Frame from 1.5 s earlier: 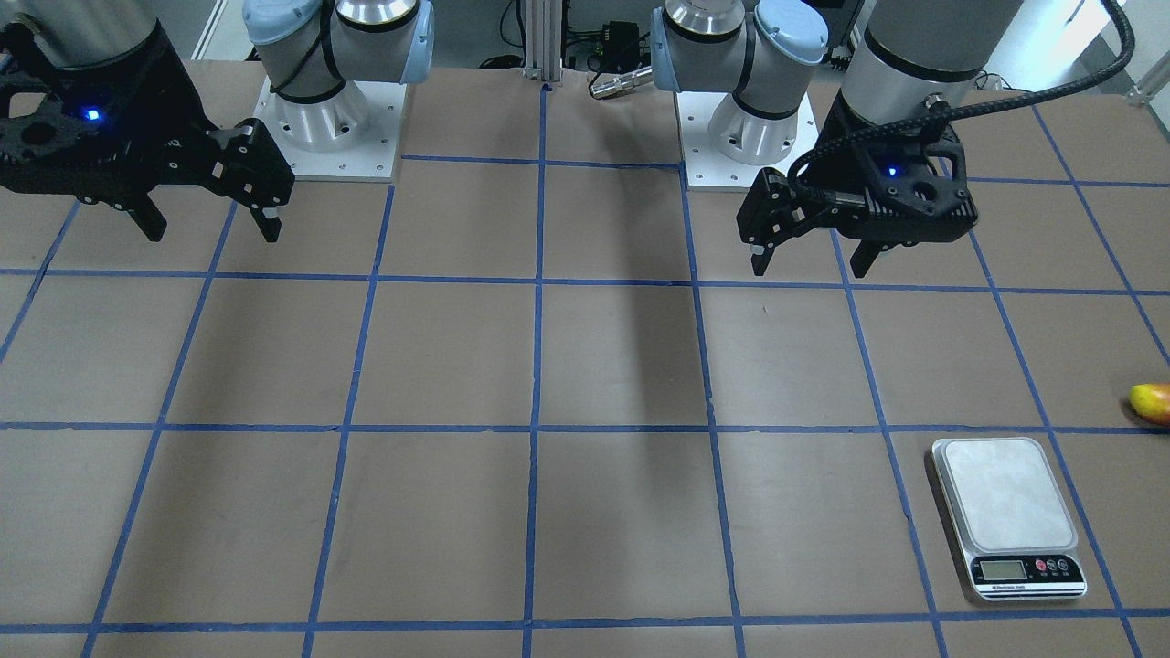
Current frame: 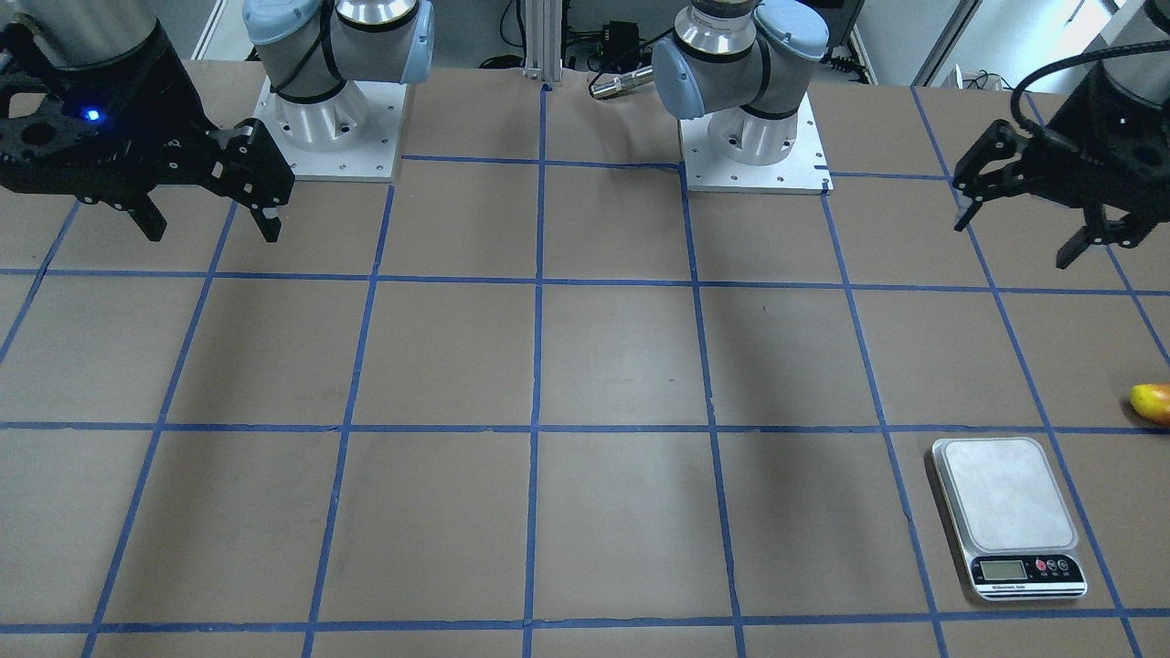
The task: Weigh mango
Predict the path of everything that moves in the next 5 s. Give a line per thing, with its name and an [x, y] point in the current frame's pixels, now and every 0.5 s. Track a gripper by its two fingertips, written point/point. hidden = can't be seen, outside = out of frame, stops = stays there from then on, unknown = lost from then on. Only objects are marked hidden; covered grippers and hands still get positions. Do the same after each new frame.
robot's left gripper: [1053, 261]/[961, 228] outside/[1094, 219] outside/[1164, 269] outside outside outside outside/[1164, 378] outside/[1153, 382] outside/[1150, 386] outside/[1156, 393] outside

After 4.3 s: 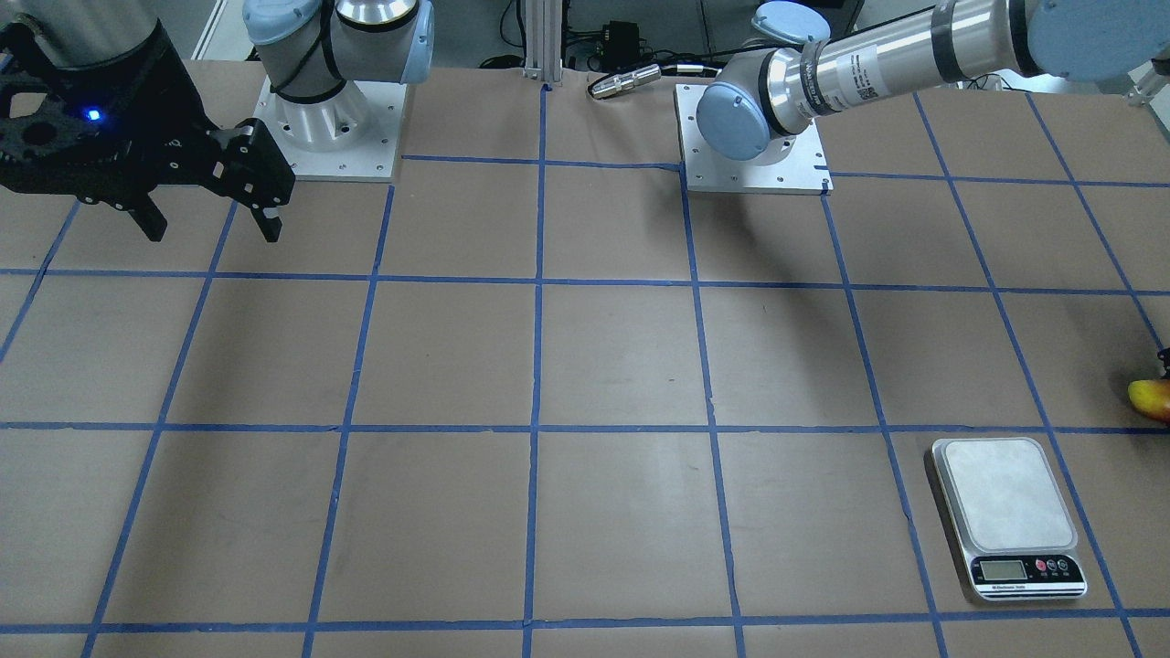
red-yellow mango: [1165, 400] [1168, 385] [1130, 416] [1088, 453] [1049, 486] [1043, 489] [1037, 491] stops
robot's left gripper: [1168, 431]/[1149, 394] outside outside/[1168, 410] [1093, 491]/[1074, 448] [1042, 517]/[1023, 474] [1026, 525]/[1007, 481] [1050, 531]/[1017, 465] [1092, 462]/[1053, 392] [1102, 345]/[1058, 273] [1101, 274]/[1046, 206] [1050, 246]/[978, 187]

